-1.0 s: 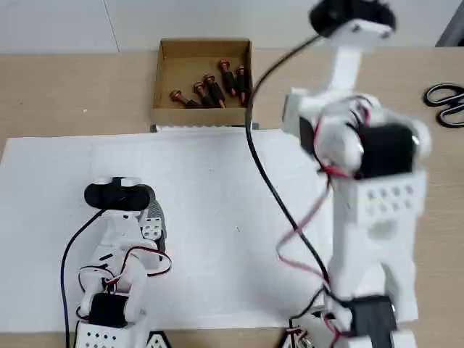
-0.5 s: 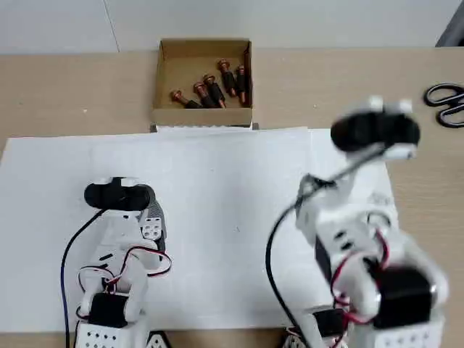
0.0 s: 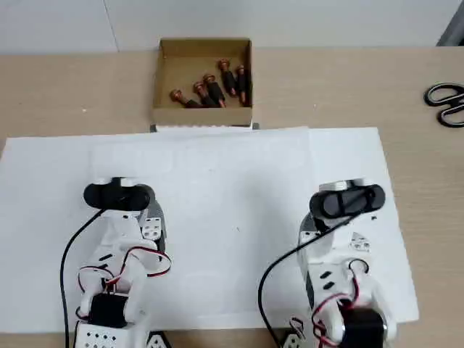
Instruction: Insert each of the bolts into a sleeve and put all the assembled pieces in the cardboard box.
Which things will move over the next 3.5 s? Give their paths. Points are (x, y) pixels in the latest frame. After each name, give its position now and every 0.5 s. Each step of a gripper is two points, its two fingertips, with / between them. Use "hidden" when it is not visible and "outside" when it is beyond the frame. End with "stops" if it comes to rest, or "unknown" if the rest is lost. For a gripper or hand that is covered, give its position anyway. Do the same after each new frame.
right gripper: (319, 206)/(330, 205) (323, 216)/(333, 215) (327, 224)/(337, 224) stops

